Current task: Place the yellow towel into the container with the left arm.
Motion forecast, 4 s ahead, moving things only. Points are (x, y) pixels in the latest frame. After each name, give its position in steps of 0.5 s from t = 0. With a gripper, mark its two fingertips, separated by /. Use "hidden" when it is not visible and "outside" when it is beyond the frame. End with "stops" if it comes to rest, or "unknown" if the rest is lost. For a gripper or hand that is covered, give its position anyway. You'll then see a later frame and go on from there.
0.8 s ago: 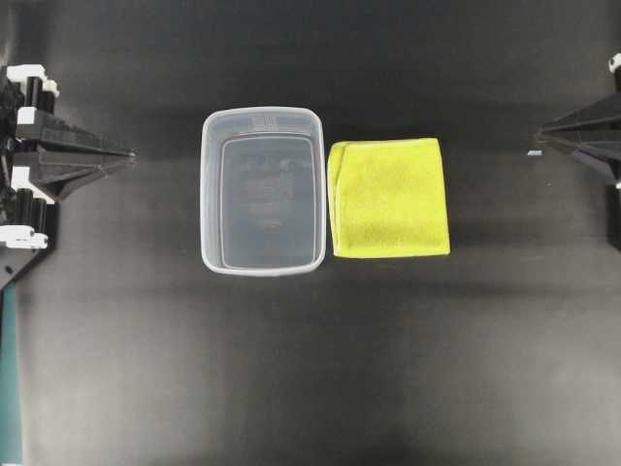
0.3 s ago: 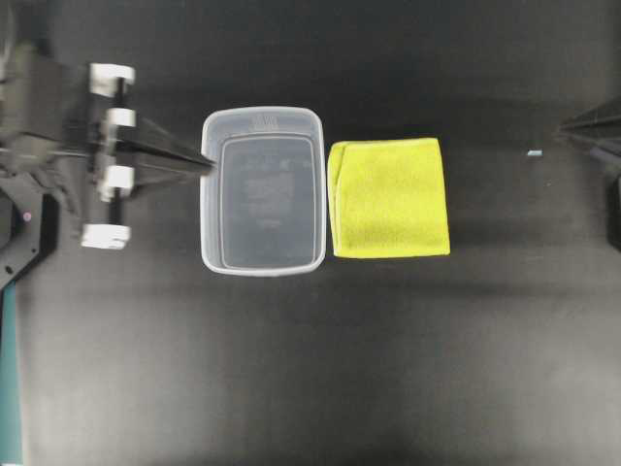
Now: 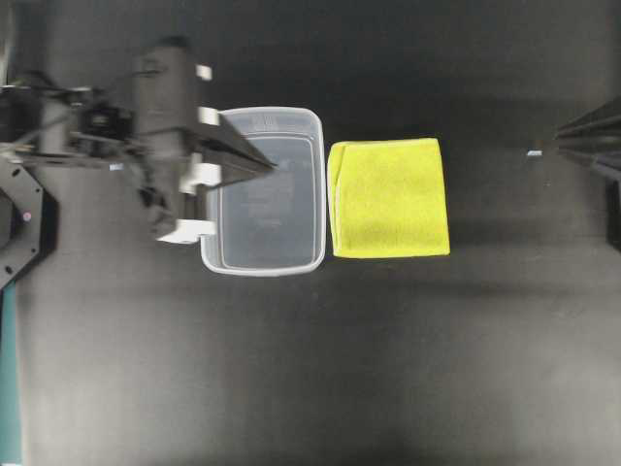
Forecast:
yellow towel: (389, 198) (389, 198) (389, 198) (389, 199) (364, 192) (322, 177) (303, 184) (285, 192) (273, 196)
robot's left gripper: (270, 159)/(270, 167) (356, 127)/(361, 174) (395, 148)/(399, 210) (388, 184)/(389, 224) (405, 168)/(406, 179) (287, 156)/(288, 168) (261, 162)/(261, 173) (258, 144)/(262, 203) (249, 112)/(252, 187)
robot's right gripper: (566, 151)/(563, 124) (585, 159)/(579, 82) (589, 153)/(585, 76) (588, 151)/(584, 75) (609, 146)/(605, 68) (619, 143)/(614, 64) (617, 145)/(611, 66) (614, 147)/(609, 69) outside

